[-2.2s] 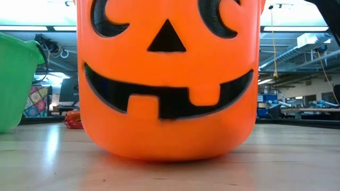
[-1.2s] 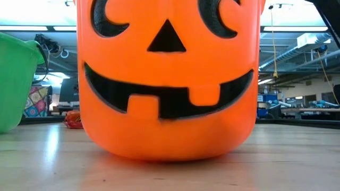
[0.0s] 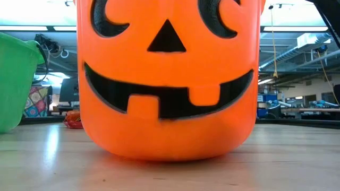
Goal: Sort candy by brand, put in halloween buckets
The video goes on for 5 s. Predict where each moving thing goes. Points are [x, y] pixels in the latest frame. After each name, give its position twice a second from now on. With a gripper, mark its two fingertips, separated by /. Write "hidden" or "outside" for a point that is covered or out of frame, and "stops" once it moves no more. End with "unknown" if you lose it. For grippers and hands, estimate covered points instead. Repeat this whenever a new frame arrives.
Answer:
right gripper: outside outside outside outside outside outside [81, 67]/[95, 64] [88, 80]/[101, 77] outside outside outside

